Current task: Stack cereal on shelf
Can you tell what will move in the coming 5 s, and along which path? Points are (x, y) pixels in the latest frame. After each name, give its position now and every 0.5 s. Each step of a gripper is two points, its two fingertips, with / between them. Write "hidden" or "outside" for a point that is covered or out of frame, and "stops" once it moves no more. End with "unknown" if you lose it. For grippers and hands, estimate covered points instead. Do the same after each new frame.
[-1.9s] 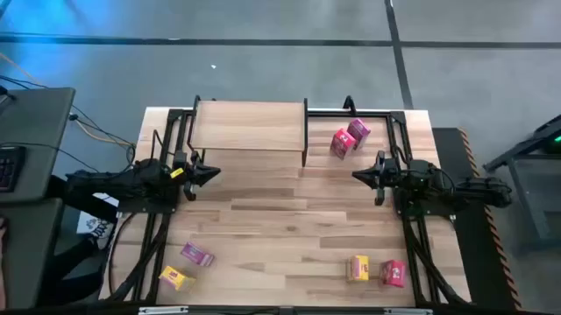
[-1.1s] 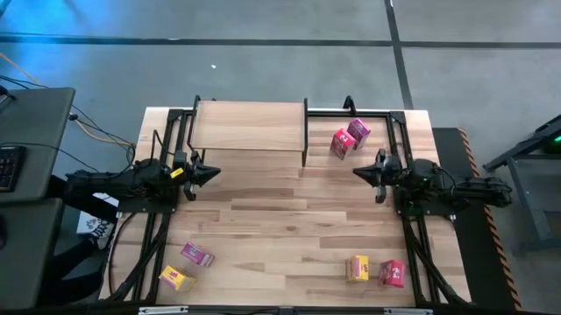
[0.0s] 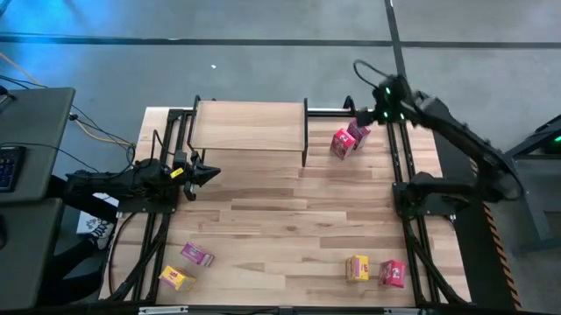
purple cereal box: (358, 135) (358, 135) (358, 135) (358, 135) (358, 135) (359, 123) (362, 109) (319, 97) (295, 108) (295, 116) (294, 116)
robot's right gripper: (355, 118)/(367, 116) (354, 123)/(365, 119) (353, 127)/(364, 122) (351, 133)/(362, 128) (353, 133)/(363, 128) (355, 132)/(361, 129) (362, 119)/(367, 116) (330, 78)/(335, 73) (298, 113)/(301, 107) (304, 118)/(306, 112) (299, 118)/(302, 111)

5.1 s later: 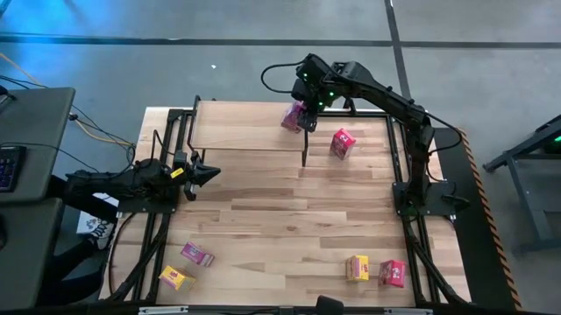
robot's right gripper: (299, 118)/(302, 110) (297, 112)/(301, 102) (313, 116)/(316, 107) (319, 135)/(319, 134) (291, 135)/(291, 135) (288, 131)/(288, 131) (282, 134)/(282, 134) (285, 126)/(285, 126) (284, 123)/(284, 123) (284, 125)/(284, 125) (290, 127)/(290, 127)

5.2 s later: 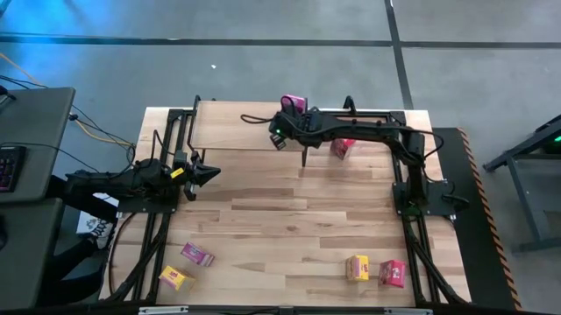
robot's left gripper: (220, 171)/(220, 171) (220, 171)/(220, 171) (220, 171)/(220, 171) (220, 171)/(220, 171) (218, 167)/(218, 167) (212, 151)/(212, 152) (196, 137)/(190, 144) (195, 135)/(184, 149) (208, 191)/(204, 206) (200, 238)/(194, 258) (201, 248)/(194, 266)
robot's right gripper: (292, 124)/(292, 124) (292, 124)/(292, 124) (298, 132)/(298, 132) (302, 151)/(302, 151) (317, 155)/(318, 153) (316, 161)/(317, 154) (317, 157)/(317, 152) (317, 153)/(318, 149) (316, 158)/(317, 153) (316, 167)/(317, 162) (316, 170)/(318, 165)

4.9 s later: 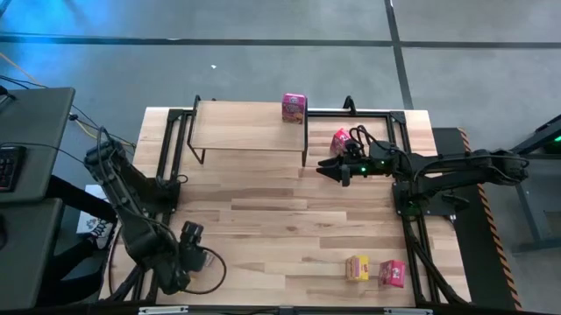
purple cereal box: (197, 255) (197, 255) (197, 255) (197, 255) (197, 249) (214, 200) (249, 132) (269, 130) (286, 129) (289, 129) (290, 129)
robot's left gripper: (199, 250)/(192, 268) (201, 247)/(193, 265) (198, 242)/(192, 259) (201, 249)/(195, 264) (200, 251)/(197, 260) (218, 189)/(217, 199) (244, 123)/(246, 133) (266, 125)/(266, 134) (284, 127)/(284, 135) (287, 126)/(288, 136) (288, 121)/(288, 135)
robot's right gripper: (316, 170)/(318, 165) (316, 170)/(318, 165) (316, 171)/(318, 166) (316, 171)/(318, 166) (316, 171)/(318, 166) (316, 171)/(318, 166) (316, 164)/(317, 160) (318, 154)/(322, 147) (326, 147)/(331, 137) stops

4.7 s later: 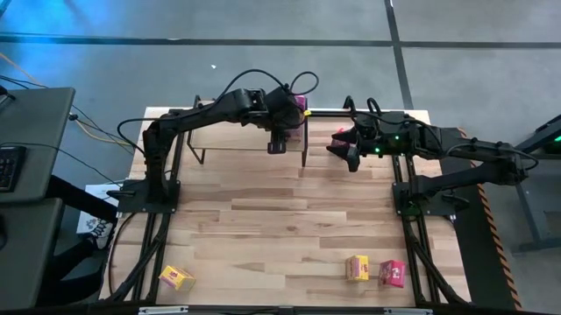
robot's left gripper: (289, 123)/(289, 136) (290, 112)/(290, 127) (288, 100)/(292, 115) (271, 131)/(272, 132) (282, 141)/(282, 141) (284, 139)/(284, 139) (285, 136)/(285, 136) (270, 132)/(270, 132) (273, 130)/(273, 130) stops

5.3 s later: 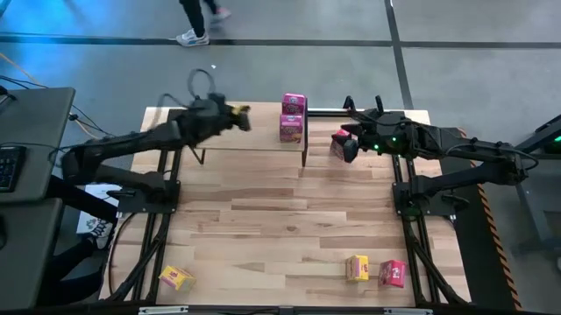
pink cereal box: (343, 144) (343, 144) (343, 144) (343, 144) (343, 145) (343, 154) (330, 181) (314, 197) (310, 199) (307, 200) (304, 199)
robot's left gripper: (248, 106)/(248, 106) (228, 104)/(228, 104) (231, 106)/(231, 106) (232, 107)/(232, 107) (232, 108)/(232, 108) (232, 108)/(232, 108) (239, 123)/(240, 124) (273, 177)/(271, 188) (298, 185)/(297, 198) (303, 190)/(303, 202) (303, 192)/(302, 204)
robot's right gripper: (331, 135)/(340, 128) (338, 131)/(349, 126) (337, 135)/(350, 128) (335, 144)/(347, 136) (339, 147)/(347, 142) (347, 147)/(353, 143) (334, 186)/(336, 182) (315, 198)/(316, 193) (311, 201)/(312, 195) stops

